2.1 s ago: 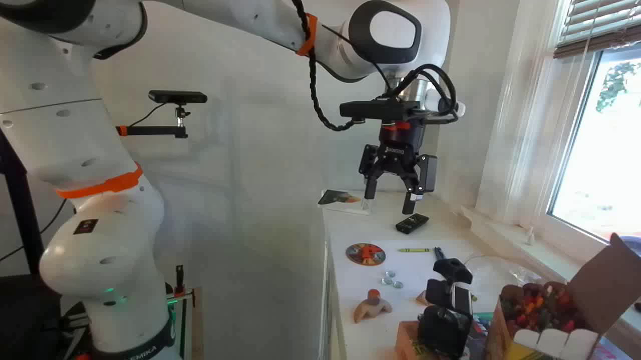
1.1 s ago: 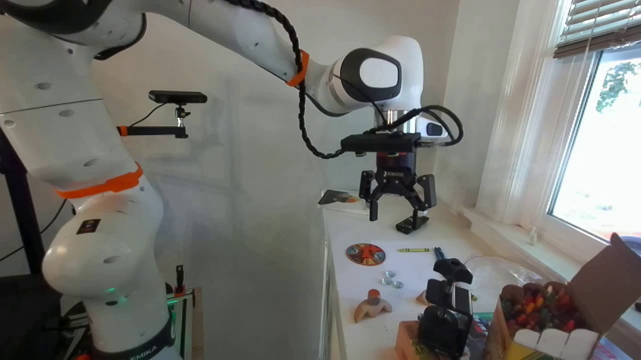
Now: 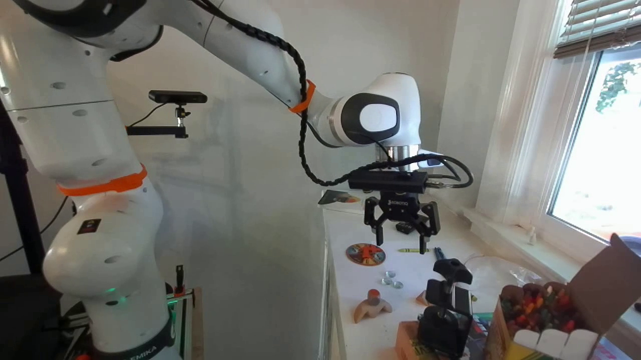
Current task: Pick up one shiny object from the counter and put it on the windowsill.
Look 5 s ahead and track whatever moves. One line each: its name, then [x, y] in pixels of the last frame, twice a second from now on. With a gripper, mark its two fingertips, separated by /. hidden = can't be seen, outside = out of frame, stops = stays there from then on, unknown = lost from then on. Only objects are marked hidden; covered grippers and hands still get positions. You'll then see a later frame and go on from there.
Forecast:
shiny glass pebble: [390, 274] [390, 274] [390, 274] [390, 274] [390, 274] [390, 274] [390, 273] [395, 256] [423, 219] [456, 213] [489, 207]
gripper: [422, 252]/[382, 245] [416, 267]/[379, 260] [406, 274]/[385, 269] [404, 274]/[381, 268] [400, 276]/[382, 270] [399, 279]/[384, 274] [396, 278]/[387, 275] [396, 262]/[387, 259] [433, 221]/[423, 218] [494, 206]/[482, 204] [519, 209]/[507, 207]

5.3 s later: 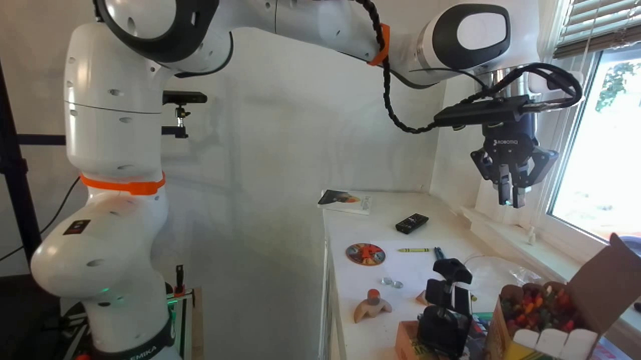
shiny glass pebble: [511, 203] [531, 208] [551, 212] [560, 228] [562, 242] [566, 253] [568, 260] stops
gripper: [520, 207]/[508, 205] [539, 202]/[526, 200] [562, 216]/[549, 214] [573, 234]/[561, 231] [571, 249]/[559, 244] [575, 260]/[564, 254] [577, 266]/[566, 260] [578, 267]/[567, 262] [585, 268]/[563, 257] [604, 259]/[556, 239] [568, 229]/[523, 214]

